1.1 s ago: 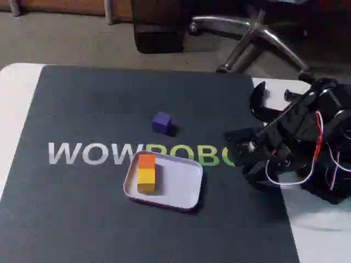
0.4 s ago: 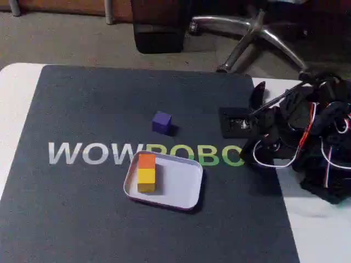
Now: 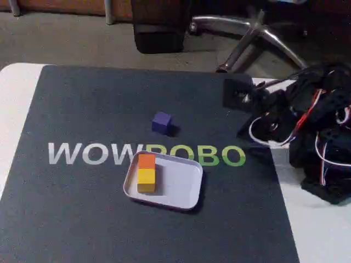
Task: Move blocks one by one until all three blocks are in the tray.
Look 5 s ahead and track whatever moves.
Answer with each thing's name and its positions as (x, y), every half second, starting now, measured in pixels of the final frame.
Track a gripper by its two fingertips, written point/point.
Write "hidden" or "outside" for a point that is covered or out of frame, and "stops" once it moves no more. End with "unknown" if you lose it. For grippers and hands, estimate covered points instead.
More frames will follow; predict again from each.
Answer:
purple block: (162, 123) (162, 123) (162, 123) (162, 123) (162, 123) (162, 123) (162, 124) (160, 123) (163, 115) (178, 114) (191, 129)
black robot gripper: (238, 138)/(237, 134) (235, 114)/(235, 109) (193, 98)/(191, 91) (174, 104)/(171, 97) (167, 115)/(166, 105) (160, 124)/(162, 112) (151, 136)/(159, 119) (149, 128)/(157, 117) (153, 120)/(161, 108) (169, 121)/(176, 108) (184, 140)/(188, 123)

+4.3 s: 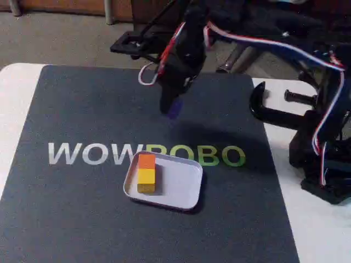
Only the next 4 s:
purple block: (173, 108) (186, 123) (199, 139) (199, 152) (179, 164) (163, 173) stops
black robot gripper: (163, 114)/(171, 102) (178, 132)/(183, 117) (193, 151)/(195, 131) (202, 155)/(204, 134) (205, 138)/(207, 119) (211, 111)/(214, 99) (226, 127)/(227, 122) (235, 154)/(236, 150) (241, 155)/(241, 151)

